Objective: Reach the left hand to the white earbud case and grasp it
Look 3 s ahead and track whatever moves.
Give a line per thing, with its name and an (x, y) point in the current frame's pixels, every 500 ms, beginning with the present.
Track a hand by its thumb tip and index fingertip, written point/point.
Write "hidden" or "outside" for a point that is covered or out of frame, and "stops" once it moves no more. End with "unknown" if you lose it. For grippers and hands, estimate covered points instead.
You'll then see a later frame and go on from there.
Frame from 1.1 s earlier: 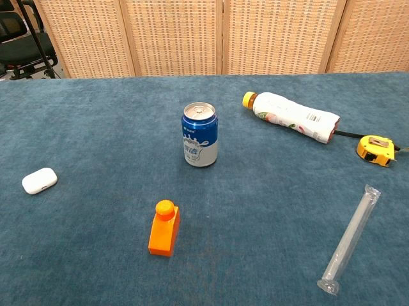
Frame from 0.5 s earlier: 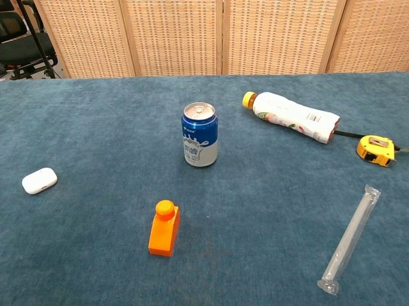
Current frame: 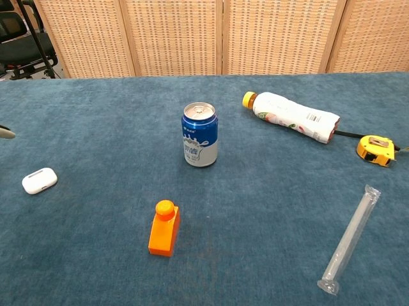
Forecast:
white earbud case: (40, 181) (39, 182) (36, 184) (44, 160) (91, 116) (145, 137) (159, 146)
left robot hand: (0, 191)/(15, 136) (7, 198)/(48, 154) (22, 200)/(52, 172) (37, 176)/(60, 151) (90, 131)/(101, 106) (147, 149)/(152, 127) (159, 158)/(166, 135)

